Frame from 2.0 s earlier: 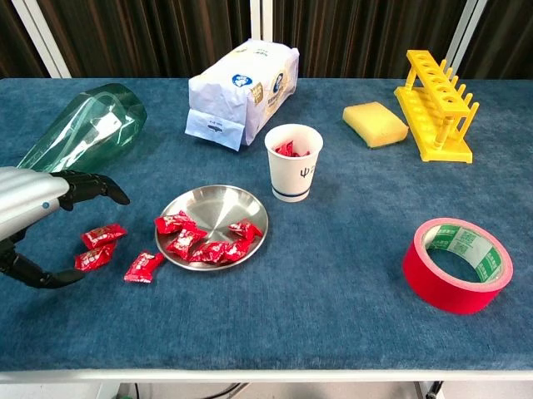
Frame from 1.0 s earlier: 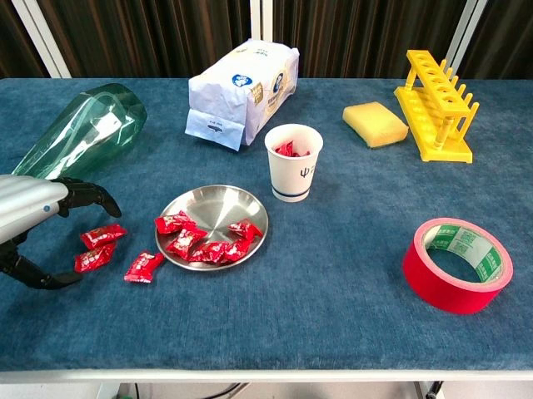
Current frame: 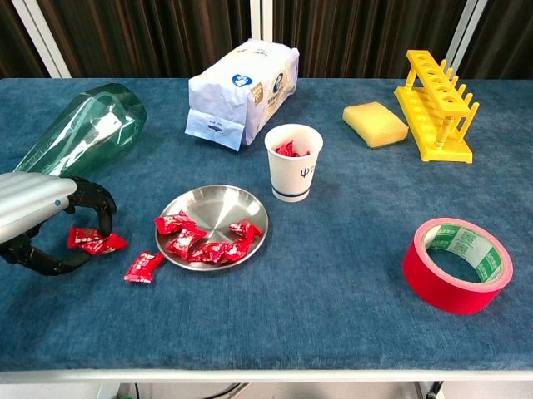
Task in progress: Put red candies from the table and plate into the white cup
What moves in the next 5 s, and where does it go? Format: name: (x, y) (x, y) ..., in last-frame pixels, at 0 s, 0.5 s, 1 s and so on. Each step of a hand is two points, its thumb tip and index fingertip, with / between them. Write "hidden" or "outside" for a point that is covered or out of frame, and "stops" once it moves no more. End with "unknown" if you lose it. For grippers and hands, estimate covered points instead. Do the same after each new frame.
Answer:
red wrapped candy: (104, 244) (105, 232) (111, 221) (141, 174) (249, 121) (283, 127) (300, 142) stops
red wrapped candy: (87, 239) (86, 233) (86, 231) (87, 231) (87, 231) (87, 231) (87, 231) (87, 231) (87, 231) (87, 231) (91, 226)
silver robot hand with black fingers: (90, 255)/(105, 234) (92, 240)/(101, 224) (98, 226)/(104, 214) (128, 179)/(135, 166) (238, 125)/(242, 113) (271, 130)/(275, 110) (244, 140)/(266, 98) (123, 176)/(146, 145) (77, 223)/(99, 193) (75, 241)/(93, 218) (83, 235)/(93, 217)

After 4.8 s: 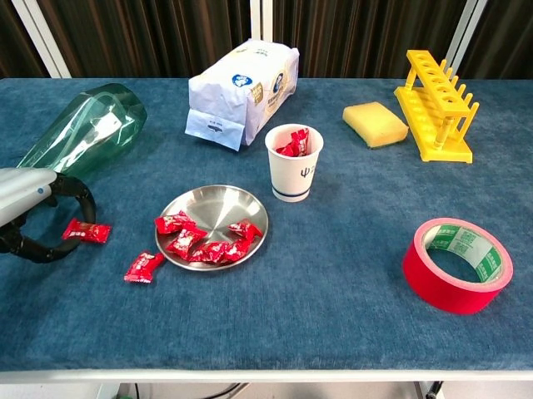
red wrapped candy: (87, 232) (97, 218) (215, 156) (286, 127) (286, 143) stops
red wrapped candy: (144, 267) (144, 267) (144, 267) (144, 267) (144, 267) (144, 267) (144, 267) (143, 268) (146, 268) (137, 220) (239, 115)
silver robot hand with black fingers: (78, 241)/(90, 223) (90, 225)/(97, 209) (209, 162)/(216, 146) (275, 129)/(287, 102) (239, 155)/(263, 108) (137, 228)/(155, 200) (131, 269)/(149, 240) (132, 283)/(154, 251) (135, 280)/(146, 257) (126, 232)/(134, 209) (229, 125)/(236, 104)

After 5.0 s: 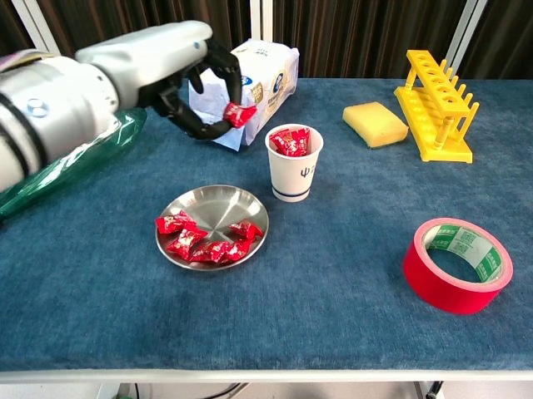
red wrapped candy: (239, 115) (297, 137) (281, 140) stops
red wrapped candy: (187, 242) (187, 242) (187, 242) (187, 242) (187, 242) (187, 239) (187, 237) (191, 232) (192, 233) (204, 210) (252, 158)
silver robot hand with black fingers: (229, 125)/(236, 104) (279, 144)/(294, 113) (220, 168)/(242, 122) (189, 211)/(209, 174) (168, 249)/(186, 219) (176, 252)/(194, 223) (180, 250)/(198, 221) (182, 246)/(201, 220) (184, 245)/(200, 222) (197, 220)/(210, 200) (245, 167)/(257, 146)

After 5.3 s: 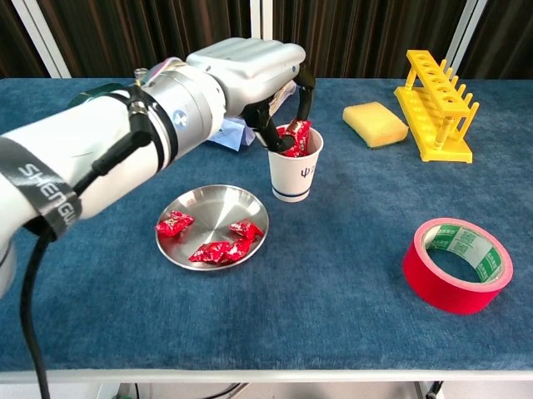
red wrapped candy: (297, 135) (301, 148) stops
red wrapped candy: (174, 224) (174, 224) (174, 224) (175, 224) (179, 225) (182, 229) (193, 210) (222, 156) (274, 126) (279, 133) (279, 135)
silver robot hand with black fingers: (292, 141)/(301, 121) (269, 151)/(294, 111) (210, 183)/(233, 150) (170, 228)/(189, 202) (169, 237)/(186, 210) (173, 240)/(187, 213) (188, 221)/(197, 196) (217, 168)/(224, 142) (271, 136)/(276, 111) (274, 144)/(281, 119) (268, 139)/(286, 107)

